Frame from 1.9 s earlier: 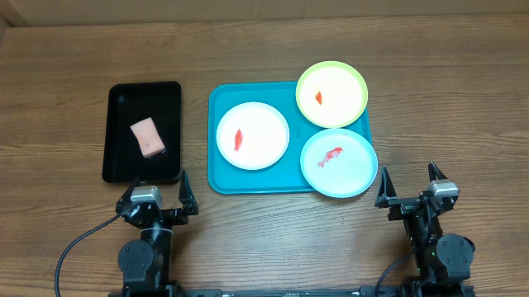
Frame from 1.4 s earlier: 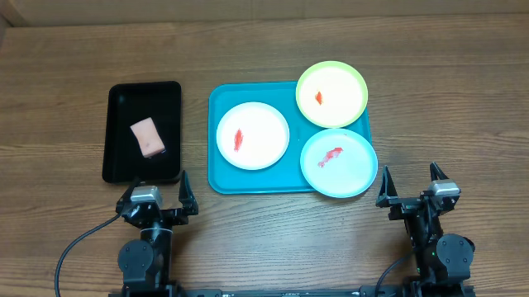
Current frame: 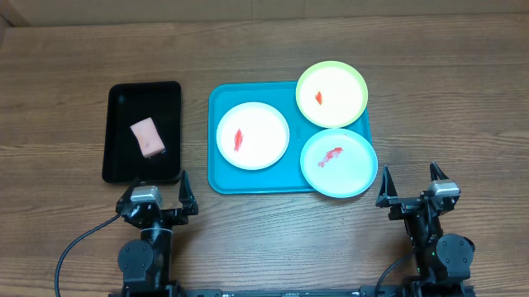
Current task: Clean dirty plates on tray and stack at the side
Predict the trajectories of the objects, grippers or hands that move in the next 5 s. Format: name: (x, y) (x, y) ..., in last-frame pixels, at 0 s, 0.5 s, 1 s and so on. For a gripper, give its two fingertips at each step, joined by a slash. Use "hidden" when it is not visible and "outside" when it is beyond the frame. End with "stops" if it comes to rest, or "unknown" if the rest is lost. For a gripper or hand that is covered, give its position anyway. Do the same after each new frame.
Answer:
robot's left gripper: (140, 177)/(183, 172) (140, 177)/(183, 172) (140, 177)/(183, 172) (140, 177)/(183, 172) (140, 177)/(183, 172) (140, 177)/(183, 172) (141, 177)/(183, 172) (143, 176)/(186, 172) (141, 174)/(185, 172) (138, 171)/(184, 169) (130, 148)/(178, 146)

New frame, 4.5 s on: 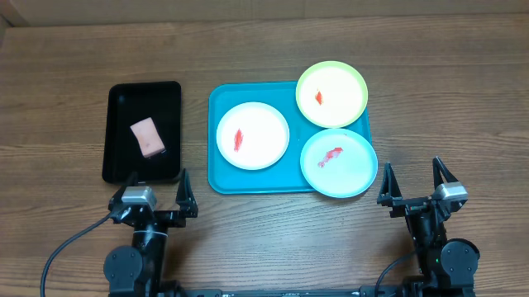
robot's left gripper: (138, 171)/(184, 169) (130, 148)/(178, 146) (124, 139)/(174, 138) (123, 129)/(174, 128) (128, 108)/(177, 104) (135, 130)/(182, 124) (131, 132)/(178, 124) (129, 132)/(177, 125) (121, 140)/(170, 130) (111, 125)/(161, 114) (111, 122)/(162, 112)
robot's right gripper: (388, 163)/(433, 159) (388, 163)/(434, 158) (392, 145)/(441, 137) (373, 128)/(416, 116) (355, 137)/(390, 126) (344, 142)/(373, 130) (342, 146)/(368, 133) (343, 140)/(372, 133) (354, 127)/(385, 135) (330, 119)/(362, 122) (298, 120)/(315, 120)

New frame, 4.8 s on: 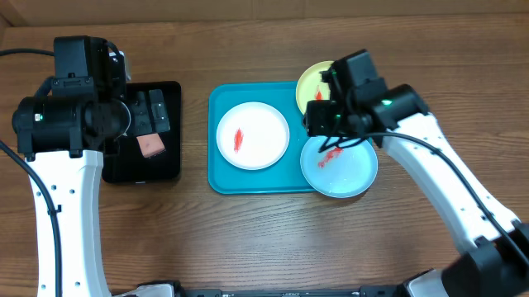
robot's left gripper: (111, 123)/(161, 113) (118, 122)/(166, 112) (126, 124)/(170, 113) (127, 122)/(169, 111) (128, 123)/(169, 110) (138, 128)/(172, 117) (130, 132)/(155, 121) (143, 146)/(159, 138) (143, 145)/(159, 138) (134, 131)/(152, 124) (146, 145)/(163, 139)
robot's right gripper: (304, 122)/(327, 123) (288, 125)/(300, 124) (291, 129)/(298, 129) (288, 132)/(293, 132) stops

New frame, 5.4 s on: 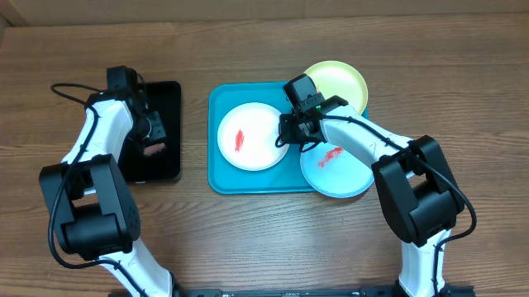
pink sponge: (149, 137) (146, 141) (145, 142) (148, 142) hidden hidden hidden hidden (161, 139) (171, 127) (168, 136)
robot's left gripper: (144, 145)/(158, 140) (145, 150)/(145, 150) (138, 125)/(154, 122) (144, 140)/(156, 140) (152, 137)/(164, 138) (145, 137)/(156, 137) (147, 141)/(158, 142) (153, 150)/(153, 150) (179, 129)/(179, 129) (170, 125)/(170, 125) (169, 140)/(169, 140)

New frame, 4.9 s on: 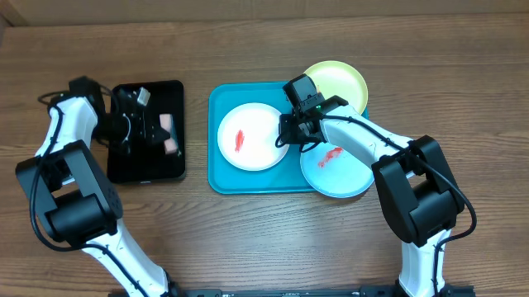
pink sponge: (169, 134) (165, 142) (172, 141) (172, 141) (172, 141) (172, 141) (171, 141) (171, 143) (171, 145) (164, 145) (144, 140)
robot's left gripper: (169, 137)/(169, 137) (158, 148)/(166, 143) (140, 145)/(157, 135) (181, 122)/(181, 122) (179, 129)/(179, 129) (169, 138)/(185, 136) (156, 132)/(176, 129) (162, 143)/(181, 139) (172, 149)/(178, 148) (173, 150)/(173, 150) (113, 146)/(113, 146)

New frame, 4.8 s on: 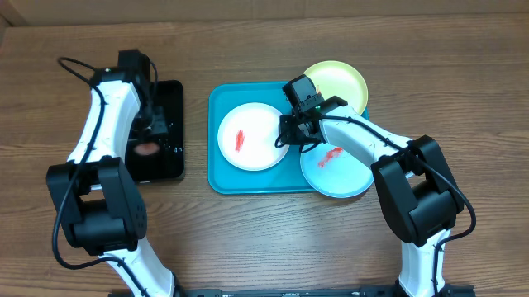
pink sponge: (146, 140) (141, 139) (135, 138) hidden hidden (135, 153) (135, 153) (135, 155) stops
robot's left gripper: (142, 143)/(142, 143) (117, 146)/(117, 146) (134, 152)/(134, 152) (121, 153)/(135, 148) (130, 143)/(166, 136) (141, 152)/(169, 136) (134, 153)/(153, 140) (134, 155)/(147, 147) (133, 160)/(149, 151) (124, 153)/(141, 141) (133, 160)/(146, 149)

